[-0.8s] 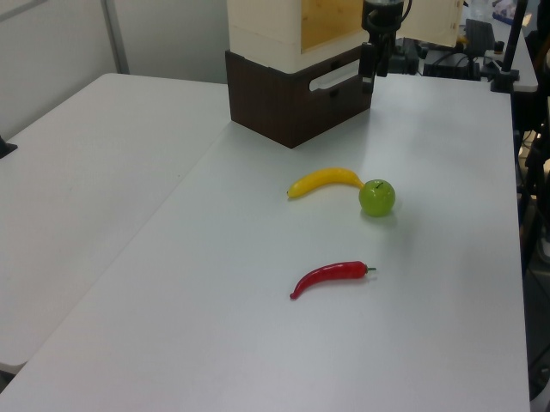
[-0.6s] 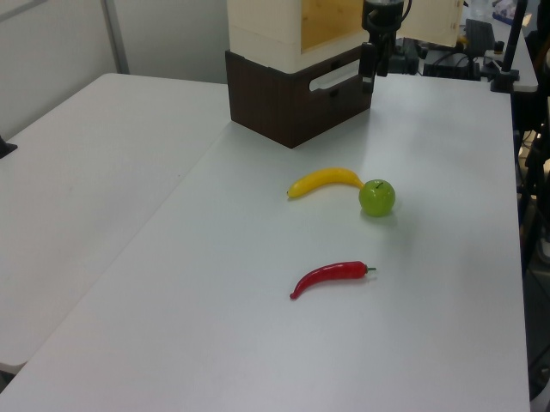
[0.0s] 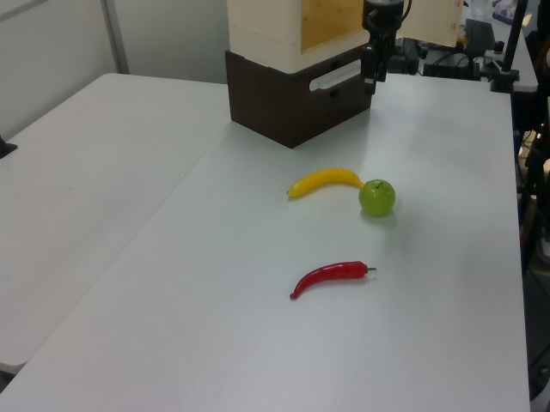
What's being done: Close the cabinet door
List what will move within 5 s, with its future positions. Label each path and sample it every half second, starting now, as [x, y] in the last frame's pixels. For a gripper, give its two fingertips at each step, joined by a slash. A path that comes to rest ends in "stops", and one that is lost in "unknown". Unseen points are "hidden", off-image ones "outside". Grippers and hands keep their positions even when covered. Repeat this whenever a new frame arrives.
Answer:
cream cabinet door with orange handle: [416, 16] [416, 16] [416, 16] [416, 16] [416, 16] [416, 16] [416, 16] [399, 20] [369, 23] [347, 22] [339, 20]
gripper: [381, 84]/[370, 96] [376, 90]/[375, 90] [385, 52]/[385, 52] [407, 2]/[407, 2] outside outside outside outside [377, 3]/[377, 3] [337, 9]/[337, 9] outside

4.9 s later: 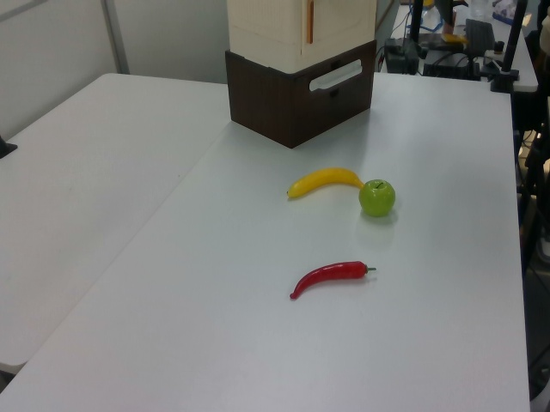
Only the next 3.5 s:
gripper: outside outside outside [328, 37]/[328, 37] [343, 76]/[343, 76] [359, 95]/[358, 95] [382, 83]/[381, 85] [387, 73]/[379, 88]

